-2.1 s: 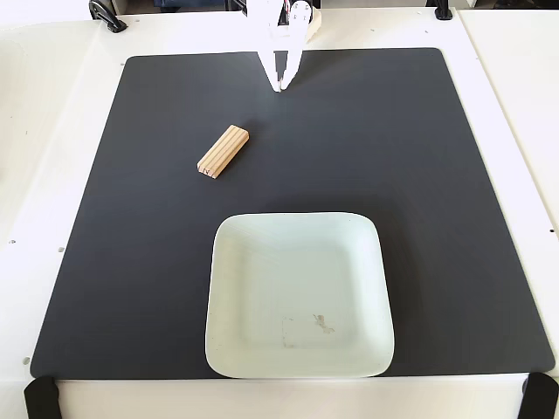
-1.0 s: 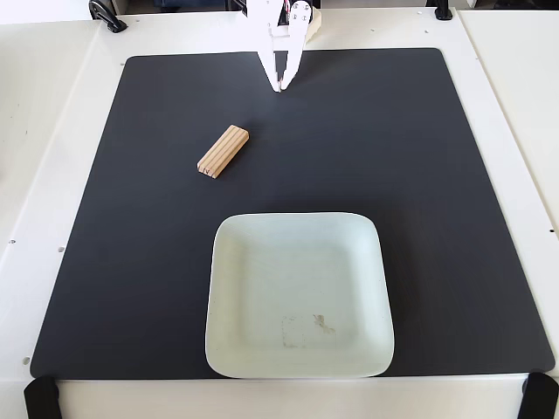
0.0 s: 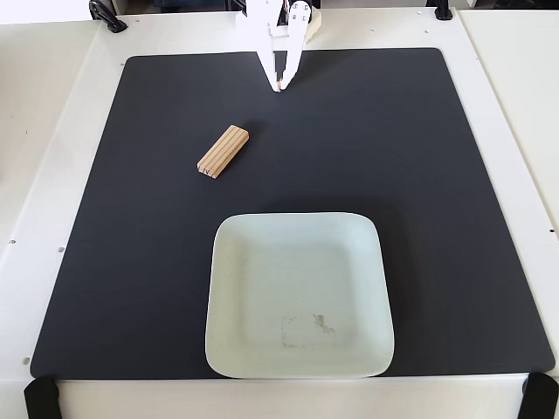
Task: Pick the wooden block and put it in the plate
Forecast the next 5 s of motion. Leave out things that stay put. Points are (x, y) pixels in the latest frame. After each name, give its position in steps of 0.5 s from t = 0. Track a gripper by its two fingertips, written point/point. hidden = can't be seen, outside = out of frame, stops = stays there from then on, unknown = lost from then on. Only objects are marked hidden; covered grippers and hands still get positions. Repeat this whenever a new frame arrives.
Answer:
wooden block: (223, 151) (223, 151) (223, 151) (223, 151) (223, 151) (223, 151) (223, 151) (224, 152) (241, 96) (275, 124) (298, 197)
white robot gripper: (278, 91)/(282, 89) (276, 81)/(281, 80) (239, 39)/(245, 38) (216, 117)/(221, 118) (217, 137)/(234, 144) (210, 141)/(250, 155) (204, 155)/(243, 170) (206, 160)/(229, 169) (224, 105)/(250, 111) (257, 134)/(289, 137) (280, 209)/(315, 210)

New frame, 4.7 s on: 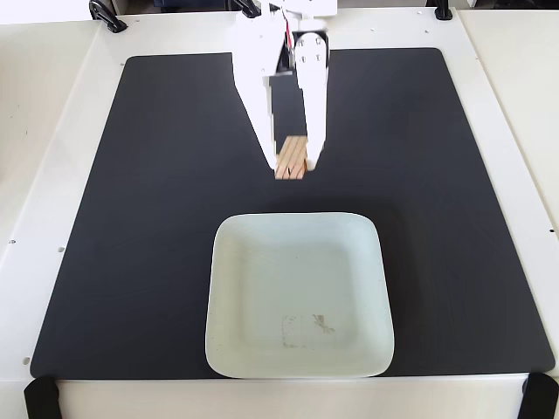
wooden block: (293, 157) (301, 223) (297, 230) (274, 250) (276, 267) (287, 278) stops
white robot gripper: (274, 168)/(310, 169) (284, 236)/(319, 237) (279, 244)/(314, 244) (255, 263)/(289, 266) (248, 272)/(298, 275) (249, 272)/(321, 272) (251, 251)/(298, 249) (262, 199)/(268, 197) (293, 103)/(299, 100) (289, 96)/(293, 93) (285, 93)/(290, 90)

